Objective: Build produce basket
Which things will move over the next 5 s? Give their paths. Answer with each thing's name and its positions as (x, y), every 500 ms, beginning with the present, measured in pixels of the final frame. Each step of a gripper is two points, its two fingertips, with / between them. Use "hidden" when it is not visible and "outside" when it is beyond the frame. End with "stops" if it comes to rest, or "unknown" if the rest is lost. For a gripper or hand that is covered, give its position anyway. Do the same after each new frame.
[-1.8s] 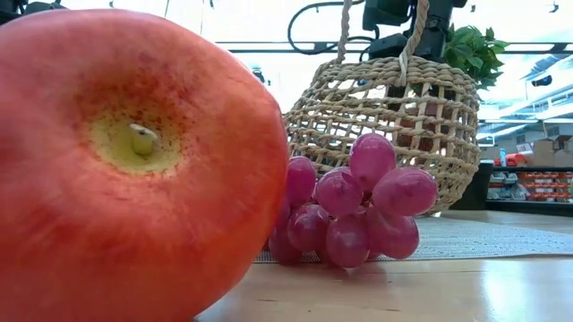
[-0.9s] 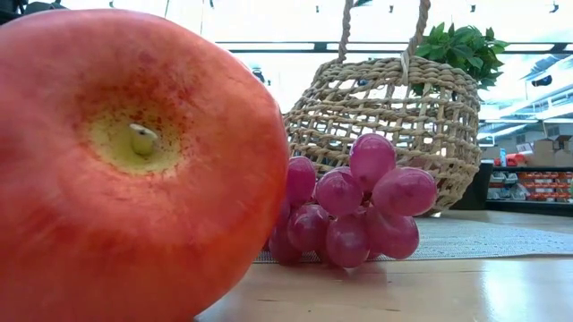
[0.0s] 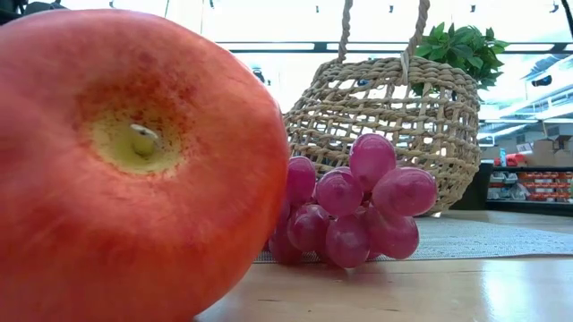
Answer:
robot's right gripper: outside outside outside/(67, 28) (31, 37)/(89, 68) (63, 86)/(107, 102) (137, 201)/(158, 182) (148, 202)/(161, 191) (146, 188)/(156, 180) (159, 79)/(169, 78) outside/(199, 4) outside

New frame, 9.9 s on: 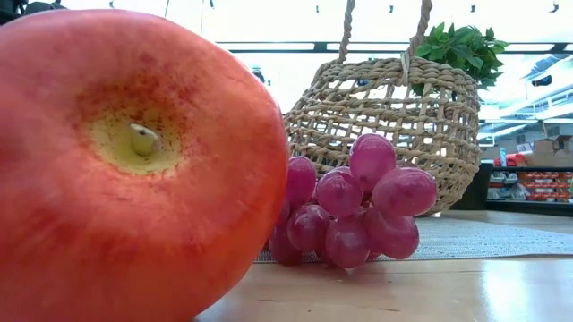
green cucumber: hidden hidden (392, 16) (386, 43) (381, 72) (368, 127) hidden hidden hidden hidden hidden
robot's right gripper: outside outside (384, 3)/(393, 13) (379, 36)/(384, 44) (368, 61)/(371, 69) (366, 124)/(367, 127) (363, 138)/(364, 139) (407, 73)/(403, 84) (487, 56)/(479, 77) (537, 101)/(523, 116) (561, 118)/(543, 134)

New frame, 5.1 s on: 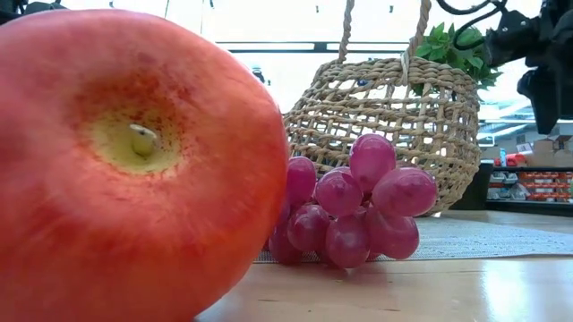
round green fruit: hidden hidden hidden (571, 190) (569, 179) (548, 136) (516, 71) (468, 15) (390, 1) (367, 6) (356, 15)
woven basket: (381, 131) (381, 131) (381, 131) (381, 131) (377, 130) (372, 130) (369, 131) stops
robot's right gripper: (565, 122)/(544, 136) outside/(571, 159) outside outside outside outside/(534, 149) outside/(542, 94) outside/(448, 18) outside (369, 15)/outside (363, 25)/outside

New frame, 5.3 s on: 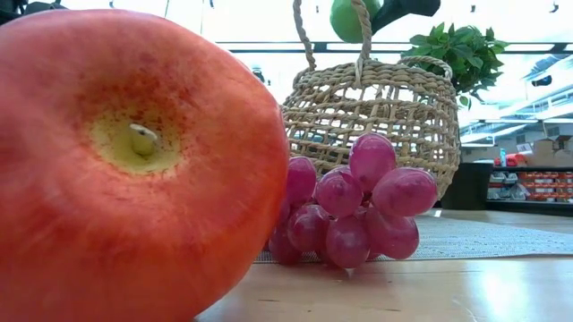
round green fruit: (355, 19) (354, 26) (361, 40) (373, 58) (386, 76) (339, 38) (307, 14) (309, 21) (324, 38) (338, 54) (355, 66)
robot's right gripper: (367, 31)/outside (368, 36)/(347, 4) (369, 55)/(356, 46) (369, 61)/(375, 73) (367, 71)/(399, 84) (320, 24)/(358, 58) outside/(311, 15) outside/(317, 28) (326, 37)/(358, 71) (335, 44)/(350, 77) (354, 55)/(354, 80)

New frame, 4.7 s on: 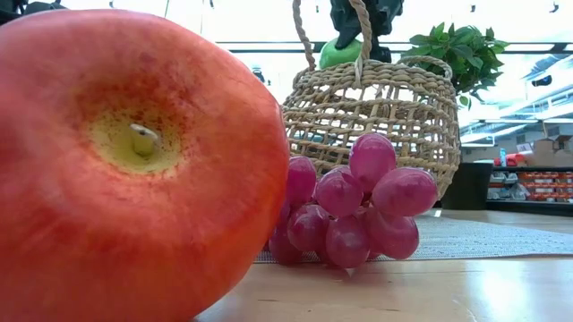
round green fruit: (344, 61) (363, 70) (369, 96) (384, 110) (382, 114) (373, 125) (350, 165) hidden hidden hidden hidden
robot's right gripper: (336, 45)/(347, 76) (360, 57)/(359, 82) (364, 79)/(365, 103) (382, 101)/(386, 121) (375, 106)/(386, 123) (364, 110)/(377, 122) (364, 92)/(377, 107) outside/(309, 6) outside outside outside

